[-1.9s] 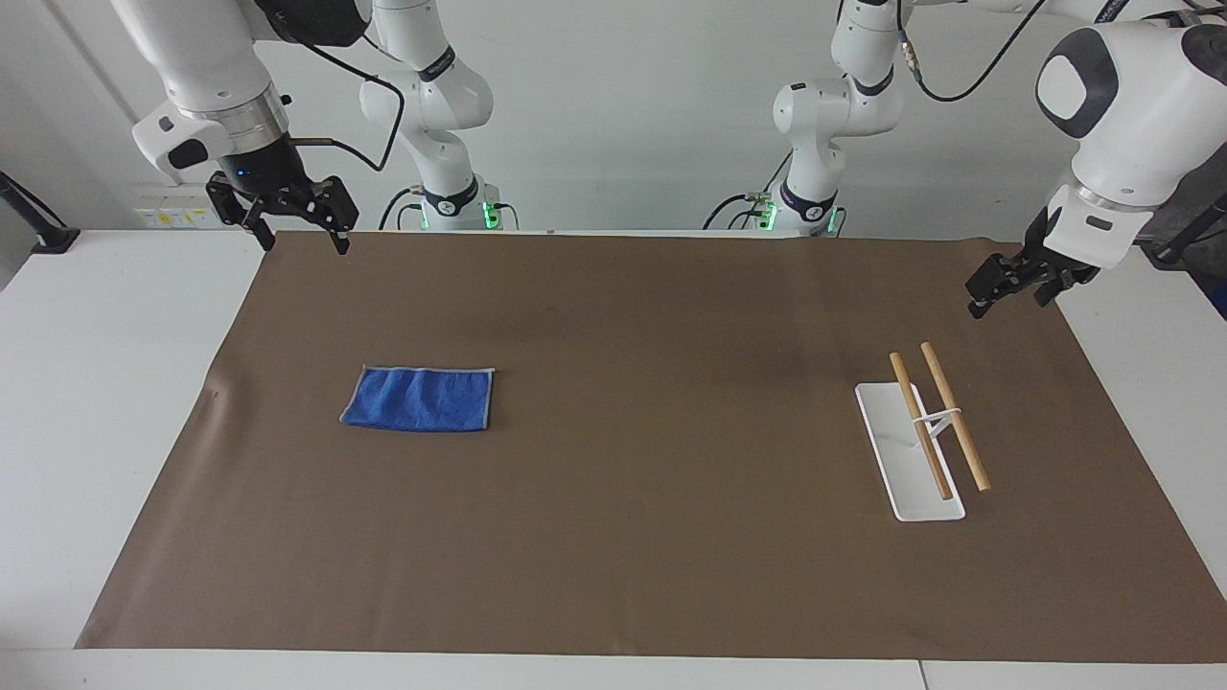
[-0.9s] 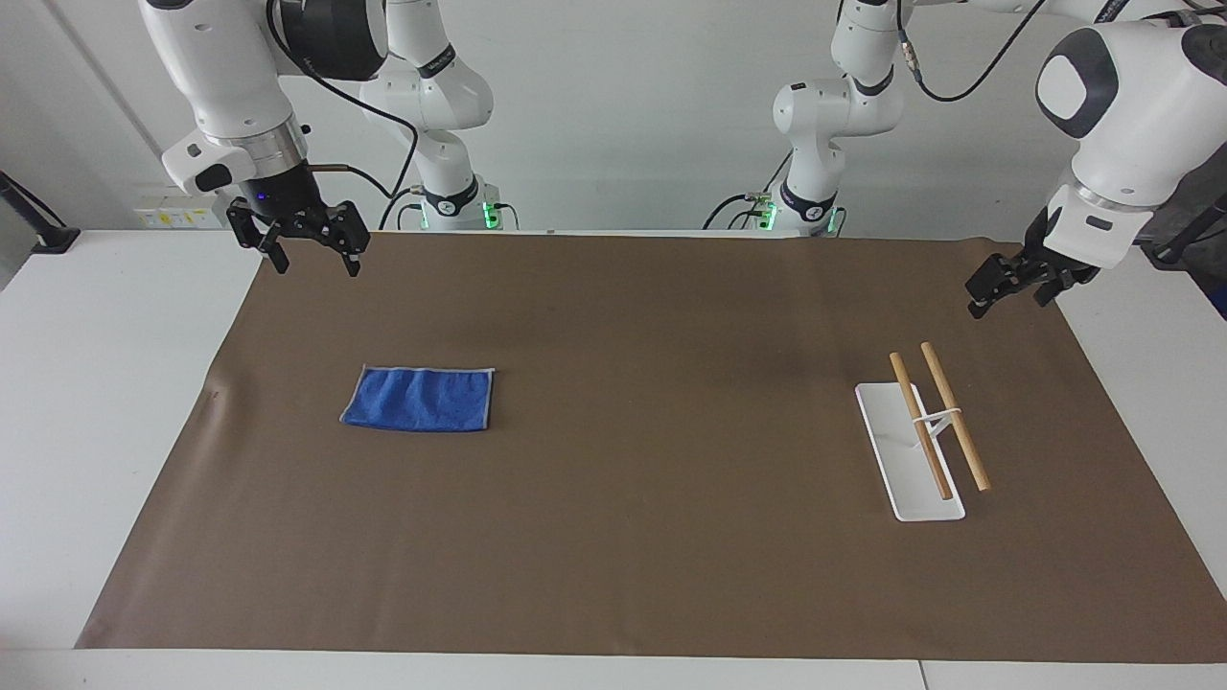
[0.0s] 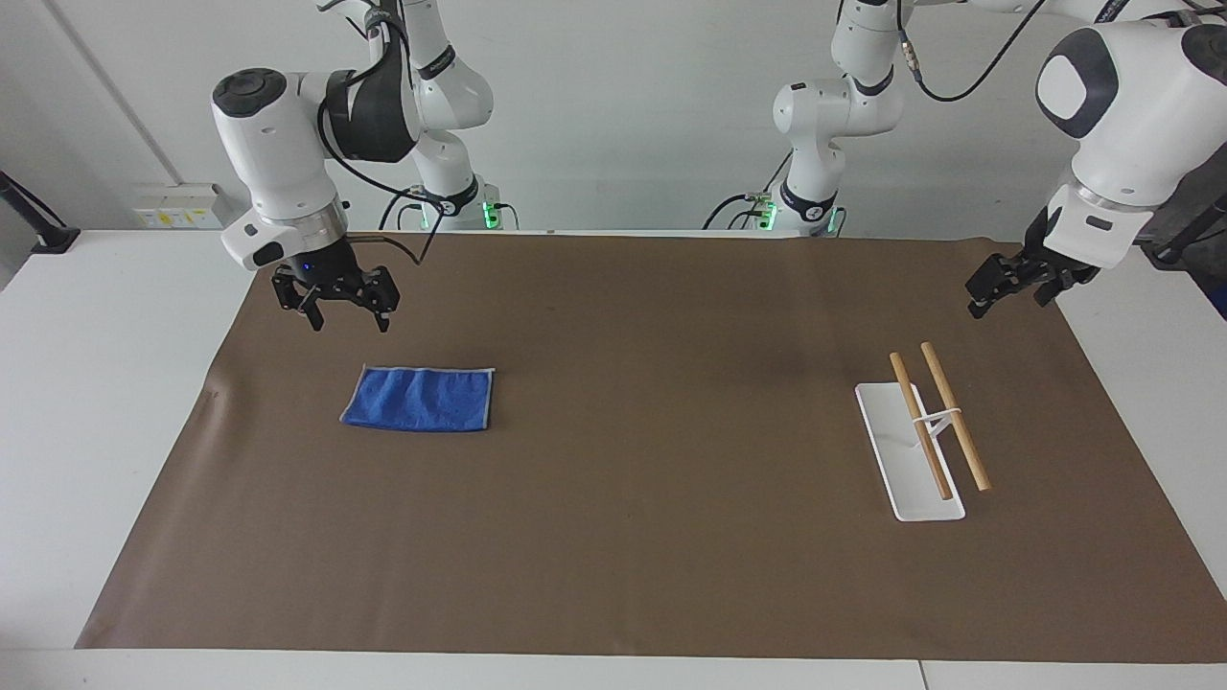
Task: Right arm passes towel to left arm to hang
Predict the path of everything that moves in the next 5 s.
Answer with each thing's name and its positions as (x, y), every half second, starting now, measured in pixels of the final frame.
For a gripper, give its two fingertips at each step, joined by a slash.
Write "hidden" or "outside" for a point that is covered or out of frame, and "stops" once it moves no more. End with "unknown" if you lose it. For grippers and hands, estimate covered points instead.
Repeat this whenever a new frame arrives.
blue towel: (420, 399) (420, 399) (420, 399) (420, 399) (421, 399) (426, 400) (449, 396) (516, 386) (578, 377) (687, 344) (747, 324)
left gripper: (318, 330)/(383, 332) (359, 382)/(418, 380) (365, 391)/(422, 391) (369, 396)/(424, 396) (380, 398)/(419, 398) (393, 393)/(413, 393) (421, 381)/(430, 381) (488, 373)/(496, 369) (549, 364)/(557, 359) (648, 338)/(656, 331) (704, 321)/(712, 314)

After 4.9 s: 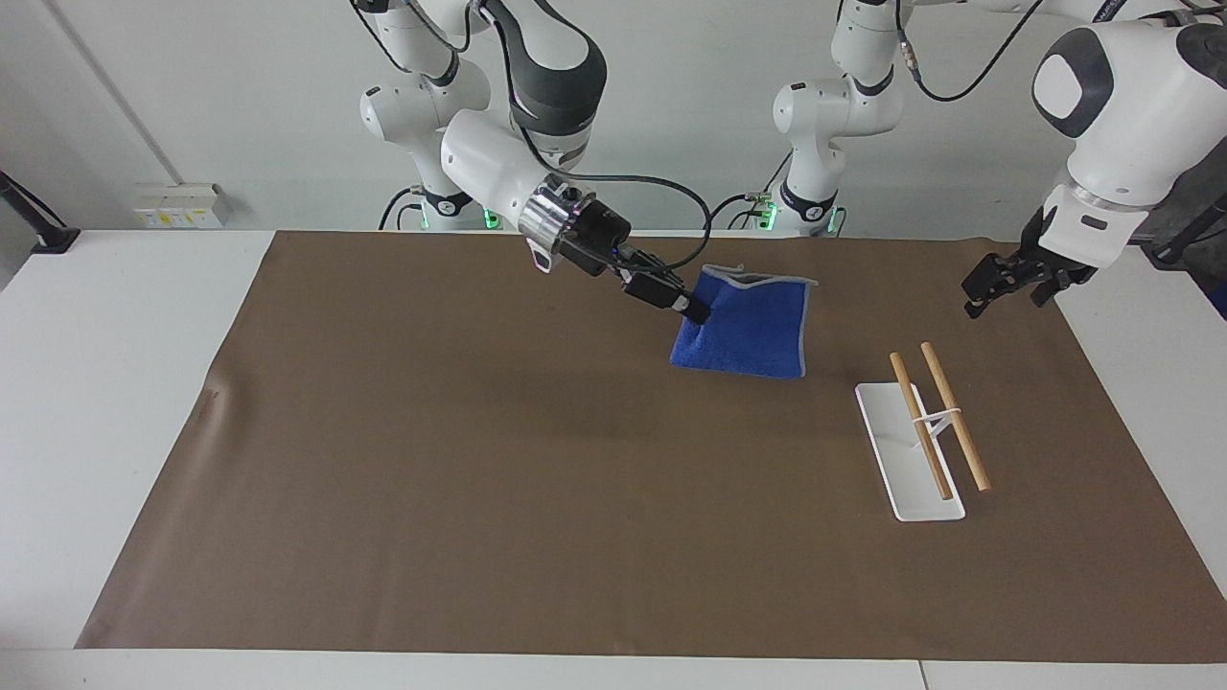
right gripper: (970, 316)/(1037, 303) (942, 347)/(935, 339) (879, 343)/(884, 301) (849, 346)/(845, 302) (821, 343)/(813, 297) (808, 341)/(805, 296) (803, 344)/(805, 313) (801, 345)/(805, 321) (801, 337)/(804, 323) stops

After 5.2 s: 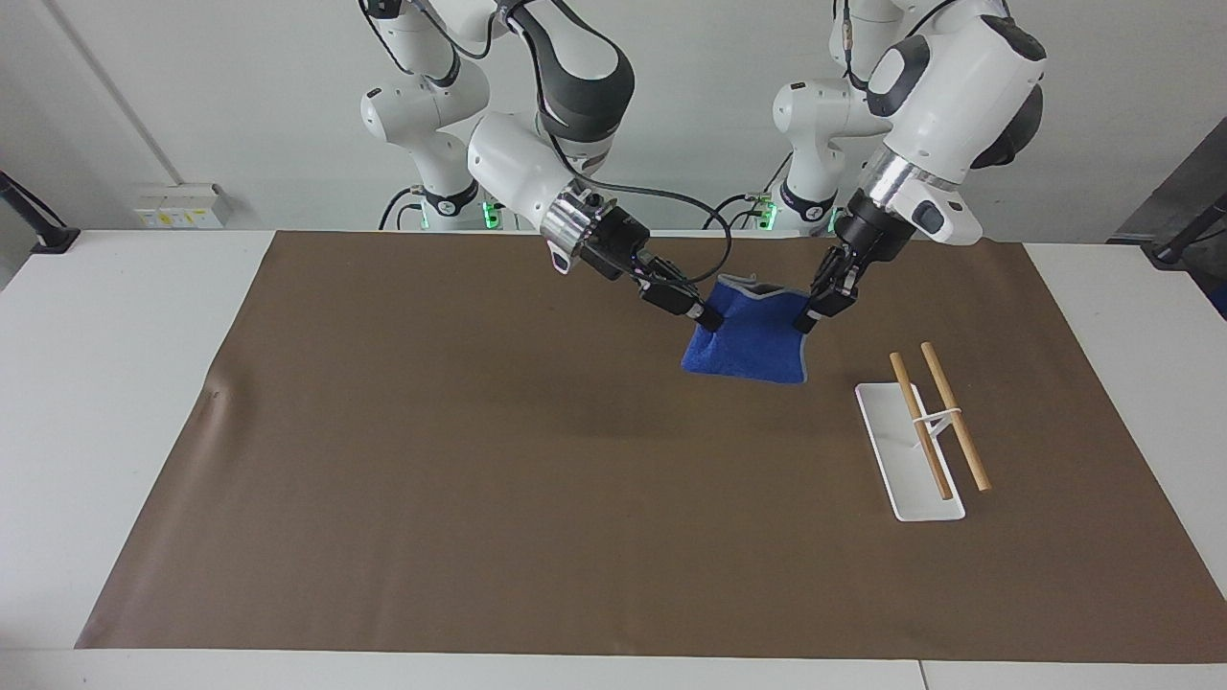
blue towel: (750, 332) (803, 362) (808, 369) (861, 378) (926, 375) (934, 381) (935, 396) (936, 400) (939, 407) stops
left gripper: (713, 328)/(721, 320) (627, 377)/(654, 365) (512, 426)/(566, 414) (431, 433)/(497, 425) (335, 396)/(408, 395) (295, 335)/(367, 337) (279, 290)/(347, 295) (276, 282)/(343, 288) (276, 282)/(343, 288) (266, 263)/(336, 269) (263, 256)/(334, 261)
right gripper: (800, 330)/(801, 322) (819, 340)/(817, 332) (851, 354)/(849, 346) (895, 357)/(893, 349) (977, 349)/(975, 342) (1005, 357)/(1003, 349) (1014, 383)/(1013, 375) (1015, 397)/(1013, 389) (1019, 418)/(1017, 411) (1025, 428)/(1021, 419) (1033, 443)/(1018, 413)

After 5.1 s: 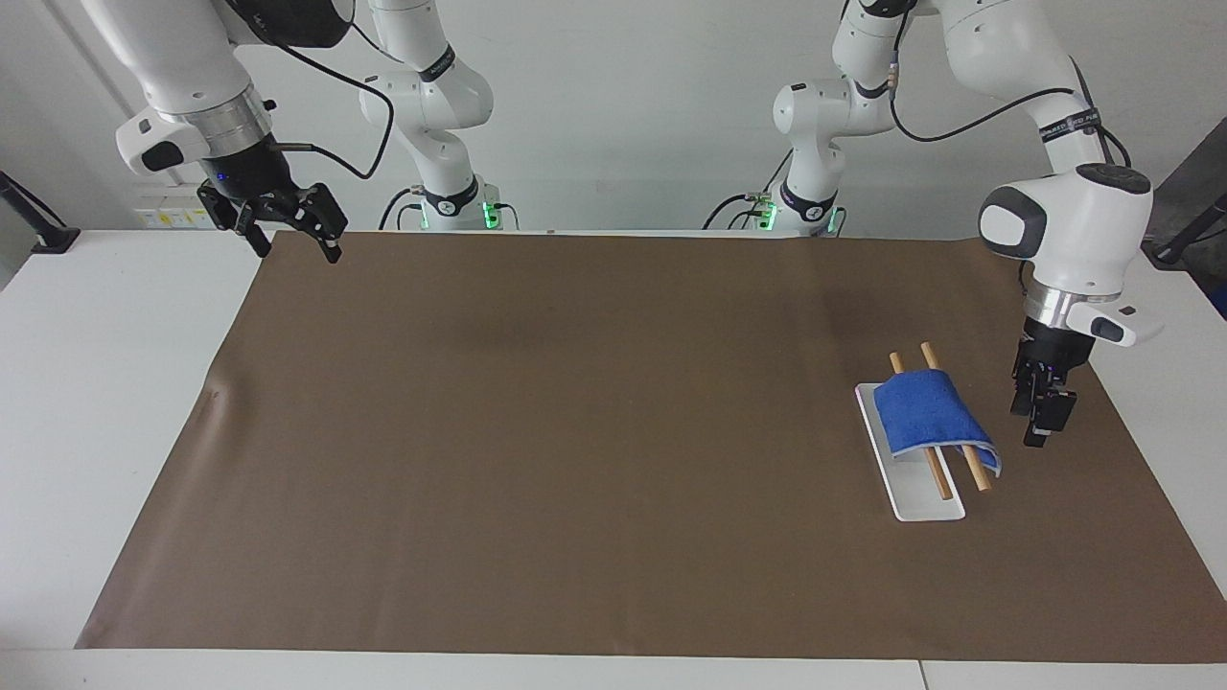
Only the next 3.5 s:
right gripper: (1033, 445)/(1018, 412) (1037, 442)/(1019, 407) (1020, 407)/(1012, 398) (993, 358)/(993, 344) (960, 312)/(994, 296) (941, 264)/(1003, 247) (959, 276)/(1024, 259) (960, 278)/(1026, 261)

